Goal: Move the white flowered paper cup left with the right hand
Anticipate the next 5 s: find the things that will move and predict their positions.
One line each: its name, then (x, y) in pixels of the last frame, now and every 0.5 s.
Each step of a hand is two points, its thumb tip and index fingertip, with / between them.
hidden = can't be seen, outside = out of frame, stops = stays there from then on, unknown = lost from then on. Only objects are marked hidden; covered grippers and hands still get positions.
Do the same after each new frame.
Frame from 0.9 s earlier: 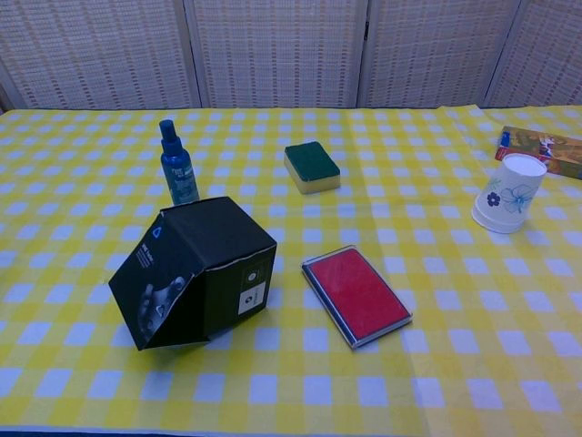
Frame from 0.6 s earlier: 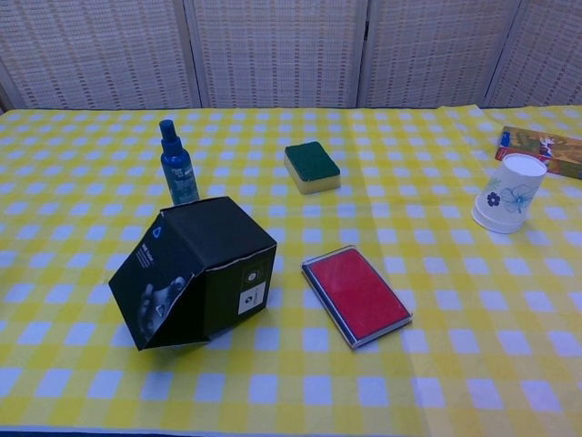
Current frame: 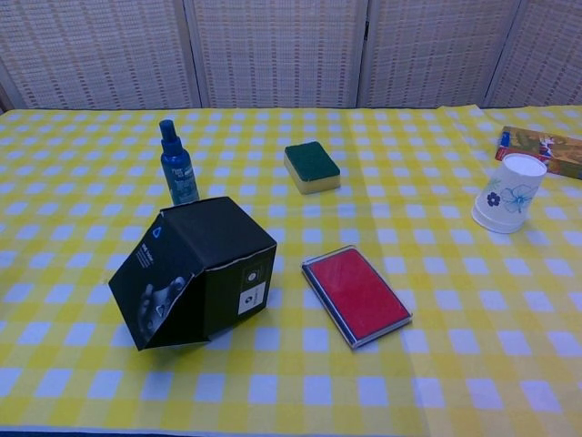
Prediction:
white flowered paper cup: (509, 190) (509, 190) (509, 190) (509, 190) (509, 190) (509, 190) (509, 190) (509, 188) (505, 165) (497, 101) (447, 166)
white flowered paper cup: (507, 197) (507, 197) (507, 197) (507, 197) (507, 197) (507, 197) (507, 197) (506, 195) (494, 194) stops
right robot hand: outside (580, 150)/(557, 93) (574, 178)/(525, 119) (557, 189)/(517, 134) (541, 193)/(504, 147) (536, 191)/(502, 150) (533, 189)/(504, 155) (529, 182)/(505, 154) (526, 156)/(503, 130) (526, 91)/(498, 59) (463, 157)/(442, 132)

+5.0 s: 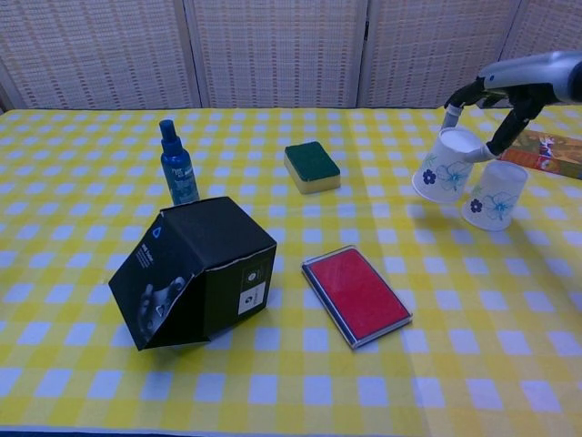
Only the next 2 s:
white flowered paper cup: (447, 166) (425, 201) stops
right robot hand: (463, 157)/(442, 132) (436, 196)/(416, 172) (493, 118)/(506, 82) (527, 72)/(559, 27) outside

